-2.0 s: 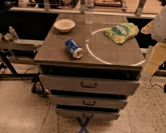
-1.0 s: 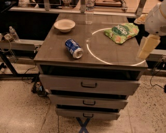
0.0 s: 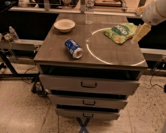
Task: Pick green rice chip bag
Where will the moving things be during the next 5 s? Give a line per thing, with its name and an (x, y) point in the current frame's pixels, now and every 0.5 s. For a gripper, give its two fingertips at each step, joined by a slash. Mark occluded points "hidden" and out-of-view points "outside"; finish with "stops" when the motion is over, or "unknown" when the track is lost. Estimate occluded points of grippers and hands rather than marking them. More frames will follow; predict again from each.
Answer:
robot gripper with yellow fingers: (133, 42)/(135, 11) (127, 43)/(133, 15) (116, 41)/(131, 17) (116, 36)/(132, 21) (116, 32)/(134, 27) (116, 33)/(131, 31) (114, 33)/(126, 34) (114, 33)/(120, 34) (114, 33)/(117, 34) stops

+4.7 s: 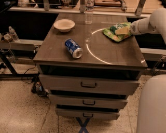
robot gripper with yellow fingers: (115, 32)/(116, 34) (115, 32)/(116, 34) (115, 32)/(116, 34) (115, 32)/(117, 34) (115, 32)/(117, 34) (116, 33)/(124, 35) (117, 35)/(130, 36) (117, 33)/(129, 36) (119, 31)/(126, 35) (121, 31)/(124, 35) (121, 31)/(123, 35)

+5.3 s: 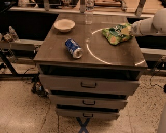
green rice chip bag: (117, 33) (117, 33) (117, 33) (116, 34) (114, 36) (114, 37) (114, 37) (114, 37) (114, 37) (113, 37) (112, 38)
robot gripper with yellow fingers: (121, 31)/(123, 35) (121, 31)/(123, 35) (121, 31)/(123, 35) (120, 32)/(122, 35) (122, 33)/(124, 35) (126, 33)/(127, 35) (126, 33)/(128, 35) (119, 31)/(128, 36) (115, 30)/(127, 36) (114, 31)/(122, 36) (115, 33)/(117, 35)

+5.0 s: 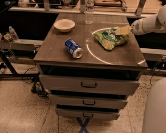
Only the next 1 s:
green rice chip bag: (112, 38) (113, 36) (114, 33)
robot gripper with yellow fingers: (115, 33)/(117, 35) (117, 32)/(118, 33) (119, 28)/(120, 30)

